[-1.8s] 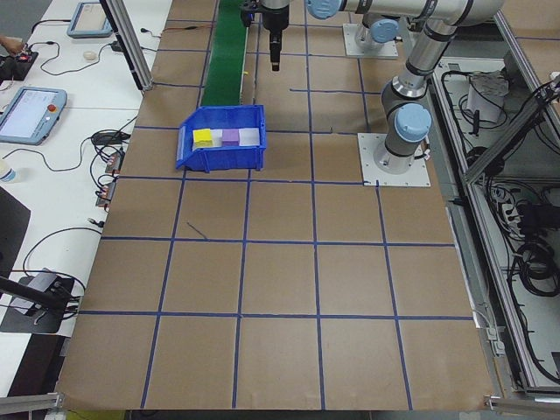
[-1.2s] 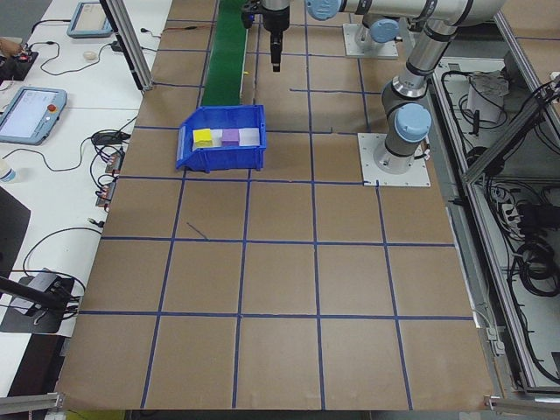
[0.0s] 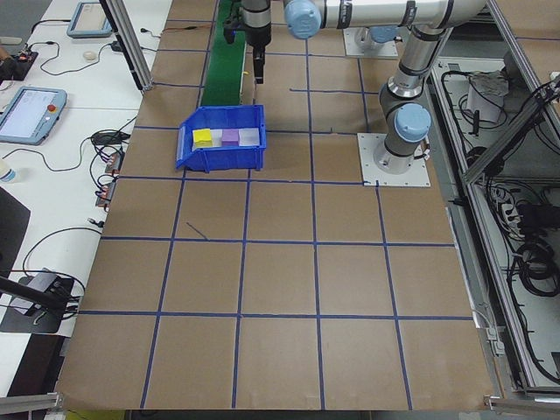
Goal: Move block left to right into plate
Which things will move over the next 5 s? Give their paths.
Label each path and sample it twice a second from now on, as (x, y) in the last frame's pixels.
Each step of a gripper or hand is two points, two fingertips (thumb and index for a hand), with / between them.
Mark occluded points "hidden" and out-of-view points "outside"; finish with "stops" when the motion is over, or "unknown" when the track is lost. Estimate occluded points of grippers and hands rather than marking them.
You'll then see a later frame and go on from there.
purple block: (230, 138) (230, 138) (230, 138) (229, 127) (227, 106) (224, 85) (221, 87) (219, 90) (220, 87) (221, 83) (222, 78)
human hand: (8, 55)/(4, 60) outside (16, 51)/(13, 57) (16, 48)/(15, 53) (16, 42)/(18, 44) (16, 35)/(22, 36) (19, 37)/(25, 39) stops
robot's left gripper: (261, 82)/(262, 65) (227, 121)/(229, 103) (227, 145)/(229, 128) (232, 148)/(232, 143) (228, 127)/(228, 121) (226, 88)/(227, 82) (217, 93)/(219, 84) (219, 101)/(223, 85) (217, 88)/(221, 72) (208, 106)/(211, 89) (203, 127)/(206, 109)
robot's right gripper: outside outside outside outside outside outside (258, 6)/outside (241, 21)/(242, 13) (231, 33)/(233, 27) (223, 36)/(226, 32) (223, 39)/(226, 35)

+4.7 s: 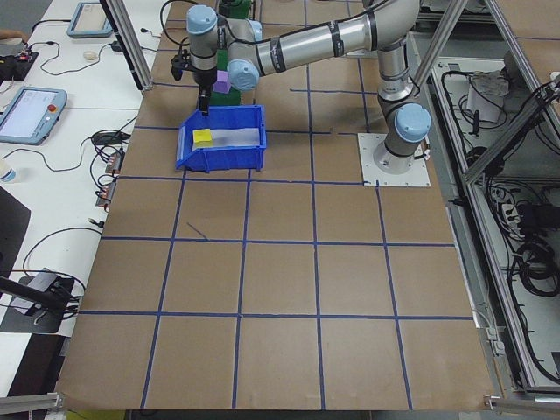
purple block: (221, 81) (222, 76) (223, 70) (224, 65) (224, 61) (225, 56) hidden hidden hidden hidden hidden
yellow block: (202, 139) (202, 139) (202, 139) (207, 127) (213, 111) (218, 96) (220, 89) (221, 87) (221, 86) (222, 84) (222, 79)
robot's left gripper: (205, 113)/(208, 96) (201, 132)/(204, 114) (197, 147)/(198, 133) (199, 147)/(199, 141) (203, 130)/(204, 124) (214, 102)/(215, 96) (215, 92)/(216, 86) (215, 99)/(218, 84) (217, 95)/(220, 78) (233, 91)/(236, 75) (261, 79)/(262, 62)
robot's right gripper: (221, 37)/(224, 32) (224, 41)/(227, 37) (226, 43)/(229, 39) (225, 44)/(229, 40) (225, 46)/(228, 43) (224, 48)/(227, 44) (223, 48)/(227, 45) (224, 52)/(226, 50) (221, 40)/(221, 38) (225, 13)/(223, 4) (232, 17)/(230, 7)

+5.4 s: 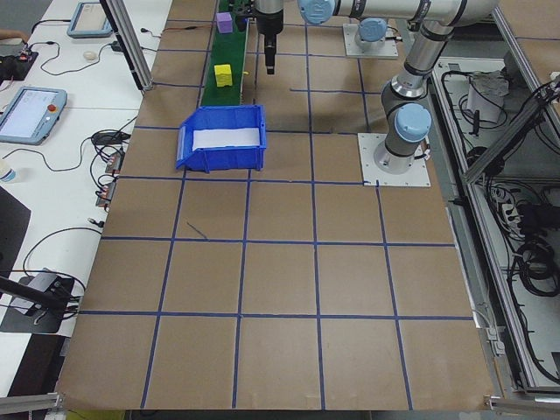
yellow block: (223, 75) (224, 70) (224, 65) (225, 60) (226, 56) (226, 51) (227, 46) (228, 42) (229, 37) (229, 33) (230, 30)
robot's right gripper: (229, 16)/(229, 8) (223, 17)/(223, 10) (223, 23)/(223, 21) (227, 6)/(226, 3) outside outside outside outside outside (231, 9)/(234, 6) (229, 22)/(232, 18)

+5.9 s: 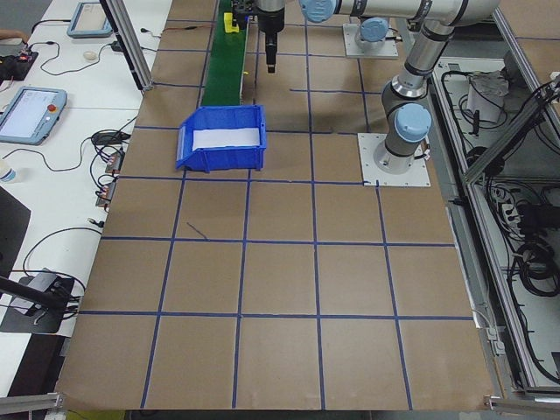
robot's right gripper: (234, 31)/(233, 29) outside outside outside outside outside outside outside outside outside outside

